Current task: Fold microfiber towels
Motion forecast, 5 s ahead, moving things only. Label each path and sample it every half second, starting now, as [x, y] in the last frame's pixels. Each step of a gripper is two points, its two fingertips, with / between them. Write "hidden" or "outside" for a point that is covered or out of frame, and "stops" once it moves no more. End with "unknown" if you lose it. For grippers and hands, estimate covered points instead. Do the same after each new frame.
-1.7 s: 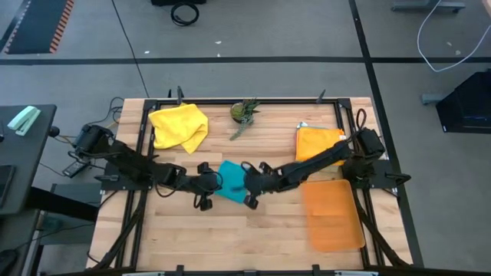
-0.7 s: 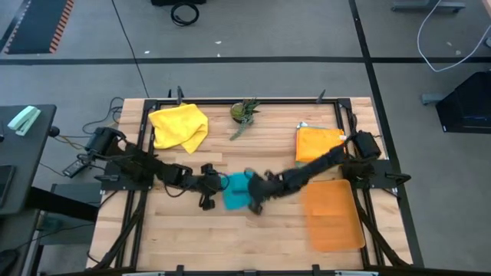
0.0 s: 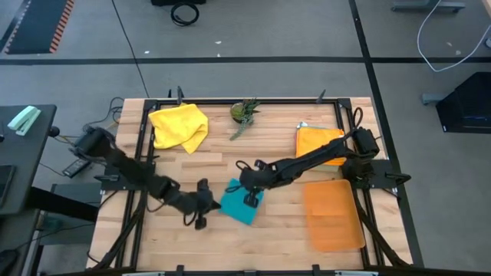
teal towel: [242, 202] [239, 199] [237, 201] [236, 204] [236, 204] [236, 201] [238, 200] [239, 200] [244, 200] [270, 169] [309, 133]
robot's left gripper: [222, 206]/[222, 207] [221, 198]/[221, 199] [217, 173]/[217, 175] [214, 213]/[214, 214] [226, 223]/[221, 233] [229, 214]/[225, 226] [227, 213]/[224, 225] [227, 212]/[224, 221] [230, 217]/[229, 218] [260, 180]/[260, 181] [299, 137]/[299, 138]
robot's right gripper: [245, 186]/[245, 186] [250, 191]/[250, 191] [246, 197]/[246, 197] [253, 211]/[252, 208] [258, 224]/[252, 214] [258, 224]/[253, 213] [258, 215]/[254, 204] [259, 210]/[258, 205] [260, 210]/[260, 210] [286, 173]/[286, 173] [326, 126]/[326, 126]

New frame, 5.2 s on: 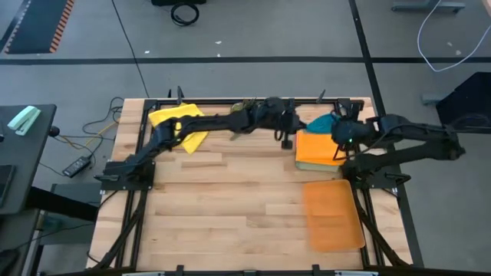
teal towel: [322, 125] [320, 129] [319, 132] [317, 136] [316, 140] [316, 142] stops
robot's left gripper: [308, 128]/[308, 128] [309, 131]/[309, 132] [308, 125]/[308, 125] [309, 136]/[309, 136] [303, 149]/[303, 149] [301, 149]/[301, 149] [300, 151]/[300, 154] [293, 148]/[291, 158] [302, 153]/[299, 159] [301, 156]/[300, 158] [269, 154]/[268, 156]
robot's right gripper: [337, 119]/[337, 119] [334, 134]/[334, 134] [337, 120]/[337, 119] [339, 127]/[339, 126] [333, 146]/[333, 145] [330, 151]/[331, 144] [322, 148]/[323, 145] [321, 151]/[321, 151] [325, 142]/[325, 142] [325, 131]/[325, 131] [320, 113]/[320, 113]

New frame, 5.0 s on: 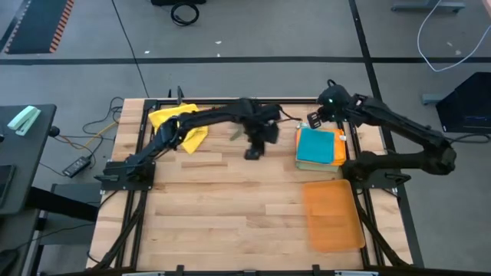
yellow towel: [179, 127] [179, 127] [179, 127] [179, 127] [181, 128] [195, 148] [213, 178] [214, 187] [214, 189] [214, 187] [219, 172]
robot's left gripper: [265, 153]/[264, 156] [230, 158]/[230, 159] [204, 155]/[205, 157] [190, 147]/[195, 153] [190, 152]/[194, 157] [208, 164]/[208, 164] [206, 175]/[206, 176] [199, 186]/[199, 186] [199, 186]/[199, 186] [199, 184]/[200, 185] [190, 186]/[190, 186]
robot's right gripper: [318, 112]/[319, 112] [295, 133]/[297, 132] [265, 151]/[266, 148] [253, 166]/[255, 164] [253, 175]/[254, 172] [259, 192]/[260, 188] [258, 183]/[259, 180] [247, 171]/[249, 161] [245, 172]/[246, 162] [246, 171]/[246, 171] [258, 160]/[258, 160]

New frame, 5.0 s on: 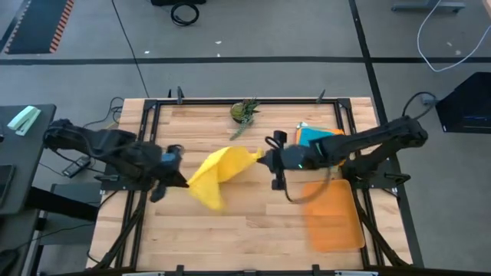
yellow towel: [219, 172] [223, 155] [222, 158] [227, 184] [227, 189] [226, 189] [225, 189] [225, 191] [224, 194] stops
robot's left gripper: [190, 186]/[190, 186] [184, 156]/[184, 157] [195, 168]/[195, 168] [197, 210]/[197, 212] [183, 215]/[184, 220] [208, 196]/[209, 198] [206, 191]/[206, 191] [202, 165]/[202, 166] [205, 193]/[205, 193] [207, 188]/[208, 188] [201, 193]/[201, 193]
robot's right gripper: [258, 160]/[258, 160] [261, 131]/[261, 131] [262, 168]/[262, 168] [264, 216]/[264, 215] [265, 196]/[267, 188] [253, 164]/[255, 157] [254, 195]/[254, 195] [250, 208]/[250, 207] [253, 185]/[253, 184] [252, 217]/[252, 216] [235, 192]/[235, 191]

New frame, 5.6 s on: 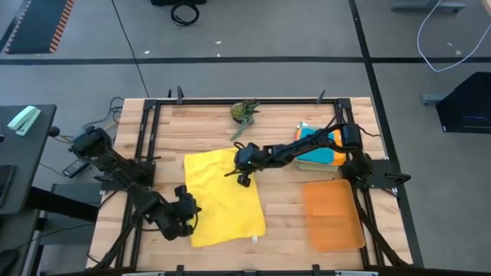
robot's left gripper: [202, 209]/[202, 209] [197, 229]/[196, 230] [189, 238]/[184, 246] [190, 241]/[184, 250] [191, 242]/[186, 249] [189, 244]/[188, 246] [185, 250]/[185, 250] [189, 205]/[189, 205] [188, 182]/[188, 182] [188, 180]/[188, 180] [197, 183]/[199, 191]
robot's right gripper: [237, 168]/[237, 168] [240, 170]/[240, 170] [246, 211]/[247, 209] [262, 244]/[259, 235] [263, 252]/[258, 244] [262, 247]/[261, 246] [259, 247]/[259, 247] [253, 200]/[253, 200] [250, 168]/[250, 168] [256, 170]/[256, 170] [251, 177]/[255, 172]

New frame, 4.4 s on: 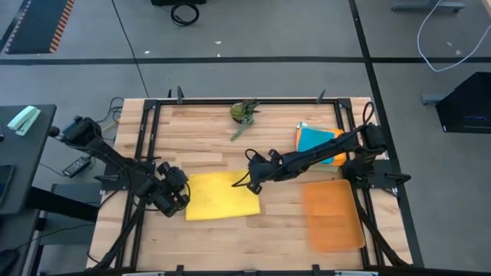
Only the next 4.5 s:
yellow towel: [222, 195] [222, 195] [222, 195] [224, 189] [225, 188] [228, 187] [232, 186] stops
robot's left gripper: [188, 179]/[188, 180] [191, 179]/[194, 186] [197, 187]/[197, 188] [203, 213]/[203, 214] [203, 190]/[203, 190] [200, 211]/[200, 212] [210, 207]/[210, 207] [209, 209]/[209, 210] [209, 212]/[209, 212] [205, 220]/[204, 222]
robot's right gripper: [254, 170]/[254, 170] [253, 170]/[256, 166] [249, 205]/[250, 205] [256, 173]/[256, 172] [240, 187]/[240, 187] [250, 180]/[250, 180] [246, 189]/[246, 189] [245, 223]/[245, 223] [249, 219]/[249, 219] [248, 218]/[248, 218]

